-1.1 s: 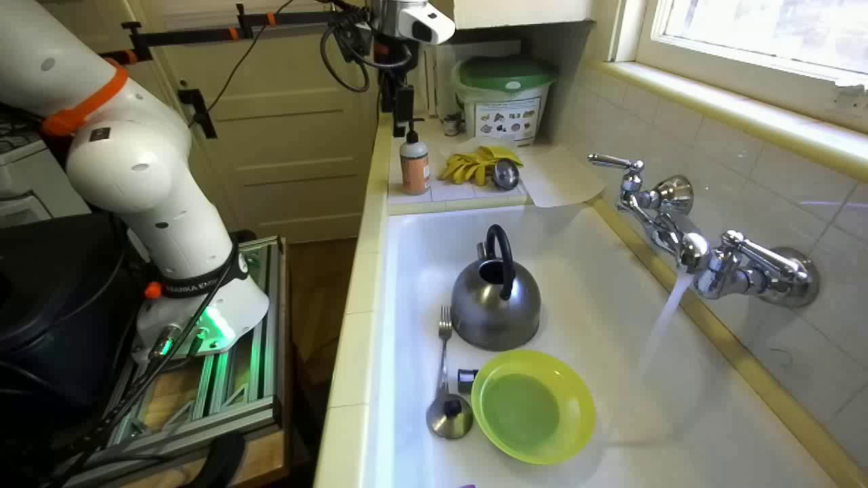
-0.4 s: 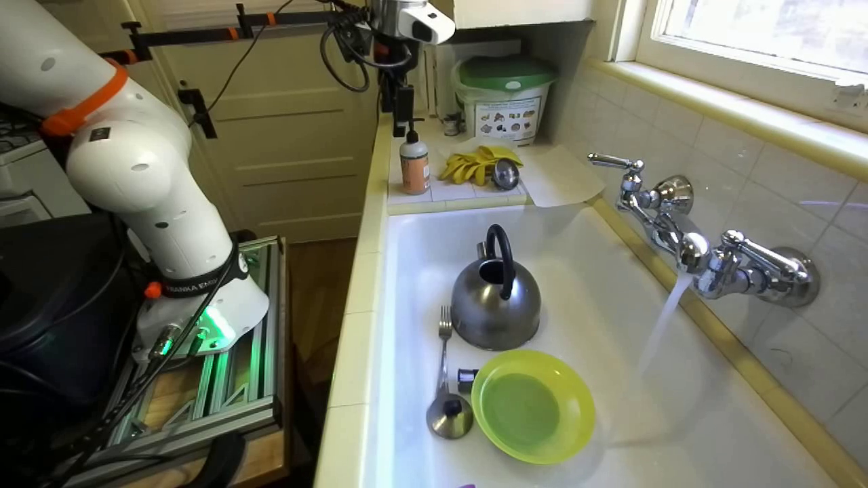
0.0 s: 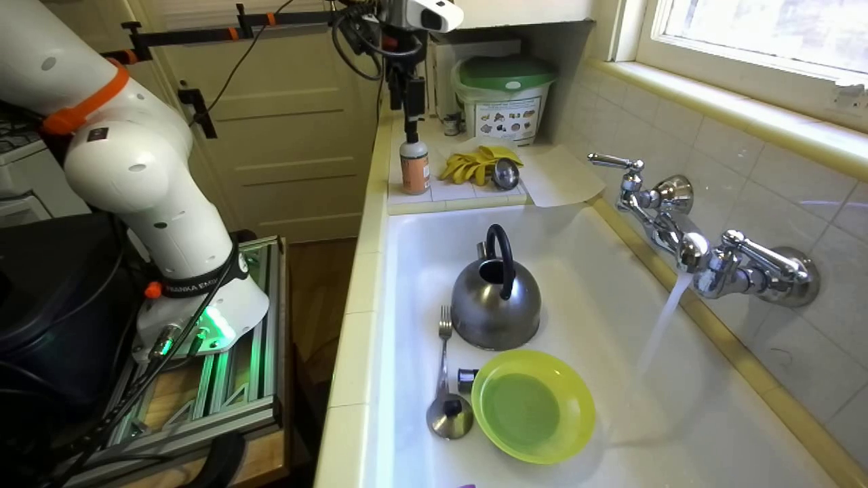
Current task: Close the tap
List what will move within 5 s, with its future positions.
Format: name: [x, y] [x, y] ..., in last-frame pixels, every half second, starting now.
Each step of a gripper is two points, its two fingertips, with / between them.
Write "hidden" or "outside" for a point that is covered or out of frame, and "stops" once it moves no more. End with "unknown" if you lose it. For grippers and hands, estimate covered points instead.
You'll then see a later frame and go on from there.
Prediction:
gripper: [411, 132]/[396, 112] [478, 121]/[445, 112] [552, 126]/[505, 124] [562, 130]/[514, 128] [584, 149]/[542, 147] [591, 162]/[579, 161] [596, 169]/[596, 169] [598, 168]/[597, 168] [599, 164]/[599, 163] [602, 160]/[602, 160] [608, 159]/[608, 159]

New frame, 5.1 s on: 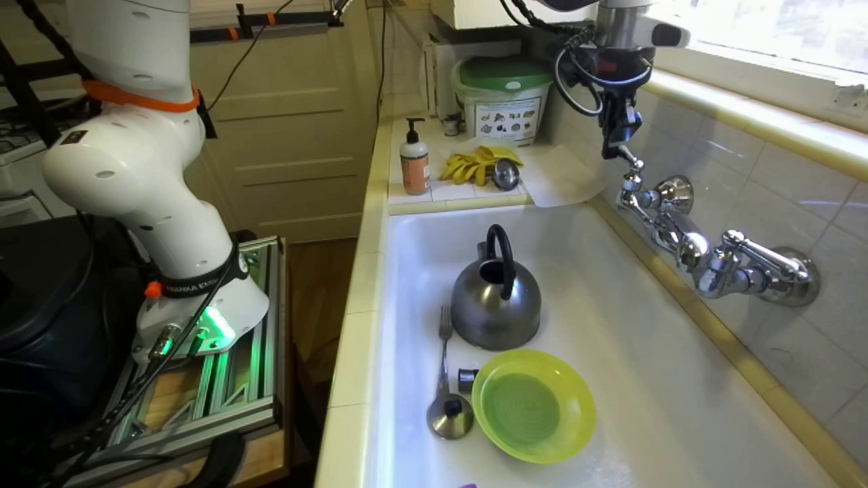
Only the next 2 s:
gripper: [609, 159]/[609, 159] [607, 159]/[607, 159] [589, 167]/[586, 166] [565, 164]/[545, 152] [548, 109]/[519, 97]

